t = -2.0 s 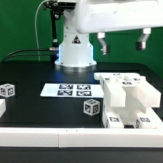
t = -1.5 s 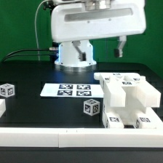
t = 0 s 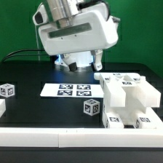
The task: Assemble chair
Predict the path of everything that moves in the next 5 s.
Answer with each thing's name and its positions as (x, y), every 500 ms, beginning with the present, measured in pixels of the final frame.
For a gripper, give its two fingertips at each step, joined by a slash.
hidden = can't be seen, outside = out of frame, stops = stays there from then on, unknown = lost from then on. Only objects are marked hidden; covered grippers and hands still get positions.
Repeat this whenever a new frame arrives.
white cube nut with markers: (92, 107) (92, 107) (92, 107) (92, 107) (92, 107) (92, 107) (81, 104) (70, 101) (60, 100) (55, 102) (54, 103)
gripper: (76, 70)/(95, 70) (72, 79)/(86, 81) (73, 91)/(85, 95) (76, 98)/(85, 102) (78, 101)/(85, 106) (88, 104)/(95, 111) (88, 107)/(90, 110) (61, 100)/(65, 103) (54, 100)/(59, 102) (48, 105)/(54, 106) (47, 106)/(56, 105)

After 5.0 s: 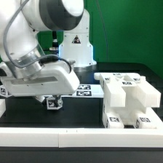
white cube nut with markers: (54, 103) (56, 103) (40, 102) (41, 103) (42, 103) (43, 104) (43, 104) (43, 104) (43, 104) (41, 104) (39, 104)
gripper: (47, 106)/(56, 105) (48, 105)/(58, 104) (34, 105)/(44, 104) (37, 107)/(48, 106) (35, 107)/(50, 106) (29, 105)/(54, 103) (28, 102)/(54, 99) (26, 103)/(52, 98) (26, 106)/(51, 99) (26, 108)/(50, 103) (33, 107)/(44, 105)

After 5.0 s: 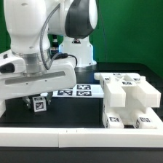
white cube nut with markers: (39, 104) (36, 102) (36, 103) (42, 104) (44, 104) (44, 104) (44, 104) (52, 103) (54, 103) (51, 104) (50, 104)
gripper: (33, 107)/(44, 105) (31, 104)/(40, 105) (34, 104)/(40, 106) (43, 104)/(43, 108) (46, 102)/(46, 110) (37, 102)/(51, 107) (38, 106)/(62, 106) (48, 105)/(58, 104) (52, 104)/(62, 103) (45, 105)/(56, 105) (42, 106)/(58, 105)

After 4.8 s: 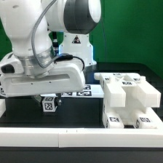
white cube nut with markers: (50, 104) (50, 105) (50, 105) (50, 105) (48, 105) (52, 90) (72, 67) (99, 62) (126, 58) (139, 59) (142, 64)
gripper: (44, 106)/(55, 105) (38, 103)/(61, 102) (37, 101)/(60, 101) (35, 102)/(58, 104) (40, 101)/(54, 103) (46, 92)/(56, 92) (55, 70)/(66, 69) (87, 47)/(100, 46) (97, 46)/(111, 44) (135, 58)/(148, 58) (137, 65)/(150, 65)

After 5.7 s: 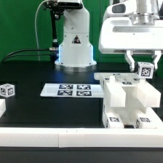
white cube nut with markers: (145, 70) (143, 73) (142, 73) (143, 74) (143, 74) (143, 74) (143, 74) (143, 74) (143, 74) (143, 74) (141, 74)
gripper: (138, 69)/(150, 70) (136, 72)/(148, 73) (135, 73)/(148, 73) (129, 73)/(154, 73) (131, 69)/(160, 68) (128, 64)/(157, 63) (127, 66)/(157, 67) (130, 72)/(160, 73) (138, 72)/(151, 72) (138, 72)/(151, 72) (138, 71)/(151, 73)

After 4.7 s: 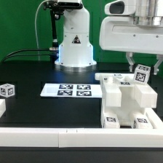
gripper: (138, 71)/(151, 73) (138, 71)/(149, 74) (138, 71)/(149, 75) (130, 71)/(158, 74) (128, 72)/(158, 74) (132, 74)/(150, 75) (135, 74)/(148, 76) (138, 74)/(149, 77) (143, 74)/(149, 77) (139, 73)/(153, 79) (129, 73)/(155, 77)

